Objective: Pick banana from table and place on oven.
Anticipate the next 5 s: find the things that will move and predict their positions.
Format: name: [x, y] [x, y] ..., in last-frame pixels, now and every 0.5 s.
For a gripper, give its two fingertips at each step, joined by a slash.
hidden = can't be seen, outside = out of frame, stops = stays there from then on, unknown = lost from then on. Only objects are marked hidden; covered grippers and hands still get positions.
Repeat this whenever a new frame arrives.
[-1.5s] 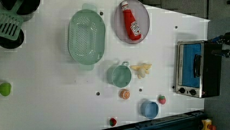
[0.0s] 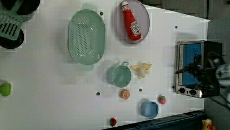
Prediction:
peeled toy banana: [142, 70] [142, 70] [142, 70] [141, 68] [154, 65] [174, 63] [203, 59] [224, 58] [222, 65] [219, 71] [217, 71]
robot gripper: [175, 73]/[185, 87] [155, 67]/[165, 78] [139, 69]/[149, 79] [135, 70]/[142, 76] [149, 67]/[154, 72] [171, 65]/[176, 71] [201, 62]/[206, 68] [224, 62]/[228, 67] [220, 67]/[225, 72] [217, 72]/[222, 77] [214, 69]/[221, 76]

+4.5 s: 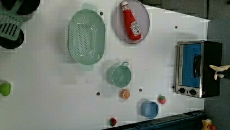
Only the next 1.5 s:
robot gripper: [217, 73]/[222, 77] [214, 69]/[221, 76] [219, 67]/[229, 78] outside

